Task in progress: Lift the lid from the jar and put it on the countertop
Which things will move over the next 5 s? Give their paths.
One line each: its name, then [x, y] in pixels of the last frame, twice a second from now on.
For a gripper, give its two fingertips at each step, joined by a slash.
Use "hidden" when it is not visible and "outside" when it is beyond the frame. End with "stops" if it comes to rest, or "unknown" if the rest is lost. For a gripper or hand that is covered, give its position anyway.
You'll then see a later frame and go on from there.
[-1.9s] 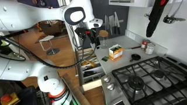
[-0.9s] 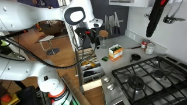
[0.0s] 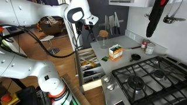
round wooden lid: [103, 34] [103, 34] [103, 34] [103, 34] [103, 34] [103, 34] [103, 34] [104, 34] [104, 30] [104, 24] [101, 24]
gripper: [94, 40]/[92, 35] [97, 35]/[94, 30] [96, 35]/[94, 29] [95, 35]/[95, 29] [98, 34]/[97, 27] [101, 34]/[101, 28] [103, 34]/[103, 29] [104, 33]/[104, 31] [104, 31]/[104, 28] [104, 23]/[104, 20] [100, 23]/[99, 20]

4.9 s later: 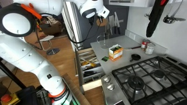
round wooden lid: [102, 22] [98, 31] [98, 35] [98, 40] [100, 46] [103, 50] [104, 52] stops
gripper: [102, 22]/[101, 19] [97, 31]/[96, 28] [96, 40]/[94, 37] [96, 40]/[95, 38] [98, 45]/[97, 42] [101, 48]/[100, 45] [103, 50]/[103, 47] [105, 50]/[104, 47] [107, 55]/[105, 48] [105, 53]/[103, 47] [105, 47]/[102, 41]

